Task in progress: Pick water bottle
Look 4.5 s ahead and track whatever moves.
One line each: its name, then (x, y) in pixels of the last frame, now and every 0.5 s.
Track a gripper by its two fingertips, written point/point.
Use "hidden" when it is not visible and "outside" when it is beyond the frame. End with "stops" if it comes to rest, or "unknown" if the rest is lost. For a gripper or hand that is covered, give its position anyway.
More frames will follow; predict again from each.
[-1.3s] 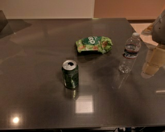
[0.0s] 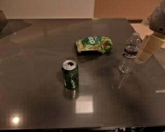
clear plastic water bottle: (130, 54) (130, 54) (130, 54) (130, 53) (130, 52) (126, 50) (123, 49) (118, 45) (113, 36) (110, 29)
robot gripper: (139, 62)/(142, 24) (134, 56)/(142, 23) (133, 54)/(141, 27) (132, 52)/(137, 33) (132, 48)/(132, 41) (128, 46)/(128, 40) (124, 44)/(124, 38) (119, 40)/(119, 34) (114, 30)/(114, 25) (110, 24)/(111, 19)

